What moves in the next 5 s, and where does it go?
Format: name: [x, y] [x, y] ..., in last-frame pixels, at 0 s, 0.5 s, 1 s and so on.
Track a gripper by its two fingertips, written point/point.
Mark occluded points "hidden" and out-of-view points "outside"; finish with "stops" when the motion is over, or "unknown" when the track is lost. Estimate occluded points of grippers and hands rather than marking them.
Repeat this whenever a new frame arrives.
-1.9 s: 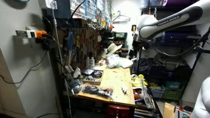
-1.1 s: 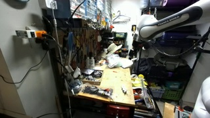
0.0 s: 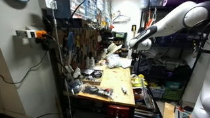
gripper: [133, 65]/[132, 69] [134, 68]/[133, 70] [136, 69]/[135, 71] [135, 69]/[135, 71] [135, 74]/[135, 75] [135, 76]/[135, 77] [133, 77]/[132, 78] [132, 78]/[132, 79] [133, 78]/[133, 79] stops

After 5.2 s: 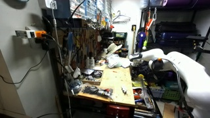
claw hammer with wooden handle: hidden hidden [133, 78] [134, 78] [135, 78] [136, 78] [137, 78] stops
gripper: [133, 79]/[133, 80] [135, 78]/[135, 79] [140, 78]/[140, 79] [142, 78]/[143, 78] [143, 77]/[144, 78] [144, 77]/[145, 77] [145, 76]/[147, 77] [146, 76]/[147, 77] [144, 73]/[147, 75] [140, 72]/[144, 74] [140, 72]/[145, 74]

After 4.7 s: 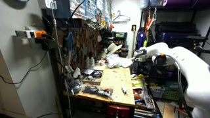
gripper: [140, 72]/[144, 74] [140, 72]/[144, 74] [140, 74]/[143, 77] [138, 73]/[141, 76] [134, 74]/[137, 77] [134, 74]/[136, 78] [134, 74]/[136, 78] [132, 73]/[134, 77] [132, 75]/[135, 79] [132, 76]/[134, 80] [132, 77]/[133, 79]

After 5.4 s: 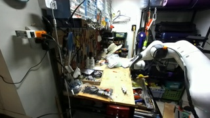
claw hammer with wooden handle: [138, 78] [138, 78] [138, 78] [139, 78] [139, 78] [140, 77] [141, 75] [140, 74] [141, 73] [141, 71] [139, 68]
gripper: [132, 77]/[133, 80] [132, 78]/[133, 80] [132, 79]/[133, 80] [133, 79]/[133, 80] [133, 78]/[134, 79] [135, 77]/[136, 78] [137, 76]/[138, 77] [136, 76]/[138, 77] [138, 76]/[139, 77] [140, 72]/[142, 74] [139, 68]/[140, 70]

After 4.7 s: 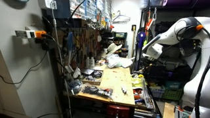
claw hammer with wooden handle: [140, 69] [139, 67] [135, 72] [131, 78] [134, 80] [137, 82] stops
gripper: [140, 70]/[142, 72] [136, 67]/[137, 68] [129, 70]/[130, 71] [125, 70]/[126, 72] [125, 70]/[126, 72] [125, 69]/[127, 72] [128, 71]/[133, 77] [132, 75]/[138, 81] [131, 79]/[137, 84] [130, 80]/[135, 85] [128, 81]/[133, 85]

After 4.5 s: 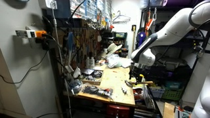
claw hammer with wooden handle: [137, 83] [137, 83] [136, 82] [133, 80] [127, 75] [119, 73] [117, 76] [116, 79] [114, 81] stops
gripper: [130, 80]/[136, 85] [128, 81]/[133, 85] [129, 83]/[131, 85] [128, 83]/[129, 85] [121, 75]/[123, 77] [115, 74]/[117, 76] [113, 78]/[116, 80] [113, 82]/[116, 83] [112, 84]/[115, 85] [110, 83]/[113, 84] [108, 82]/[114, 83]

